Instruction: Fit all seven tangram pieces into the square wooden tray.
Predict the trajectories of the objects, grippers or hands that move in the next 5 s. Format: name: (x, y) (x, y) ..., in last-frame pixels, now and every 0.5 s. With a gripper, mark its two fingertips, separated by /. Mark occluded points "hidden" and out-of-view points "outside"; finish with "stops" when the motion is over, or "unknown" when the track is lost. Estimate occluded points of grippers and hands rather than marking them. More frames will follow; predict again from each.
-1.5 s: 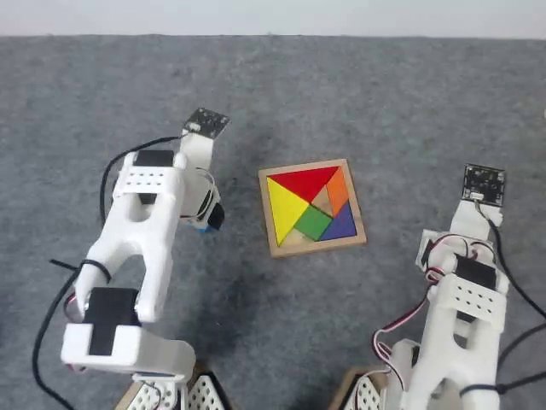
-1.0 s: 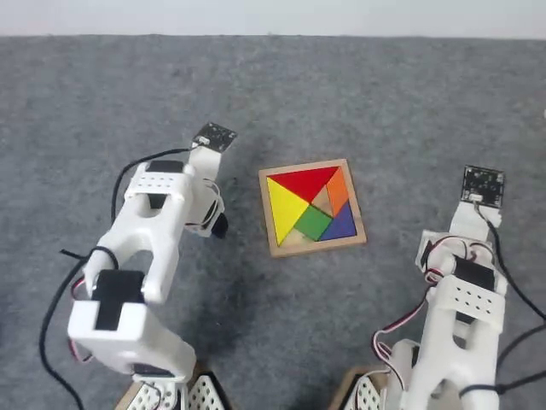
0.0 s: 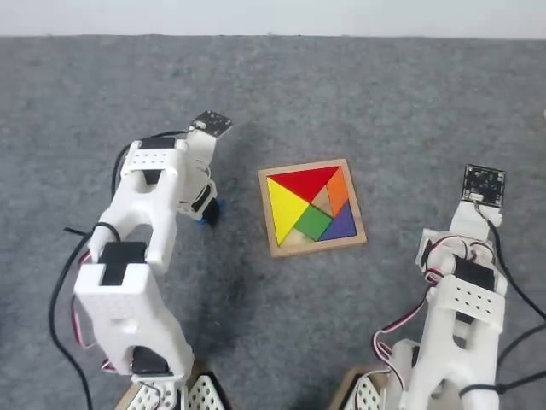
small blue triangle piece: (209, 211) (204, 228) (200, 244) (199, 248) (199, 248) (199, 248) (200, 245) (203, 242) (206, 243) hidden hidden
left gripper: (199, 213)/(212, 225) (206, 203)/(219, 213) (213, 193)/(226, 202) (200, 218)/(219, 225) (185, 246)/(212, 252) (185, 255)/(217, 259) (188, 253)/(221, 256) (193, 241)/(224, 246) (209, 240)/(234, 248) (243, 239)/(260, 253) (276, 238)/(286, 259)

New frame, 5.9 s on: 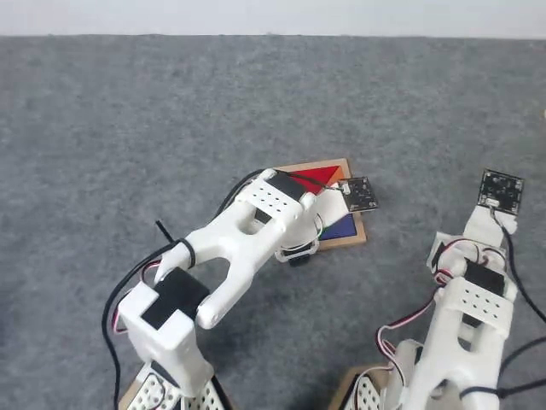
small blue triangle piece: hidden hidden (285, 244) hidden (289, 232) (290, 231) (291, 228) (292, 225) stops
left gripper: (288, 243)/(295, 265) (282, 239)/(290, 260) (276, 236)/(285, 255) (273, 246)/(281, 261) (280, 237)/(287, 249) (285, 226)/(291, 237) (284, 222)/(290, 232) (283, 219)/(289, 228) (285, 219)/(291, 229) (287, 220)/(294, 231) (289, 221)/(296, 232)
right gripper: (455, 266)/(467, 269) (455, 266)/(467, 269) (455, 266)/(467, 269) (482, 282)/(492, 288) (493, 288)/(502, 296) (493, 287)/(502, 295) (492, 286)/(501, 294) (491, 285)/(500, 292) (490, 283)/(499, 291) stops

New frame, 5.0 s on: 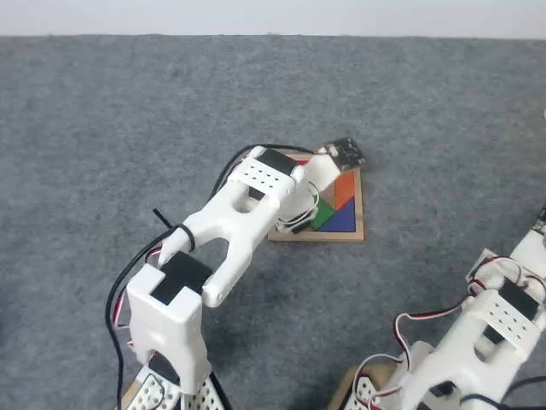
left gripper: (289, 221)/(296, 232) (291, 219)/(298, 228) (288, 213)/(294, 221) (288, 210)/(294, 218) (293, 211)/(300, 220) (276, 205)/(283, 213) (272, 218)/(279, 225) (227, 232)/(236, 238) (195, 231)/(206, 235) (195, 233)/(207, 237) (194, 245)/(206, 248)
right gripper: (489, 280)/(498, 288) (489, 280)/(498, 288) (489, 280)/(498, 288) (489, 280)/(498, 288) (489, 280)/(498, 288) (489, 280)/(498, 288) (487, 274)/(497, 281) (409, 256)/(421, 256) (394, 259)/(406, 256) (399, 255)/(411, 254) (409, 255)/(421, 255)

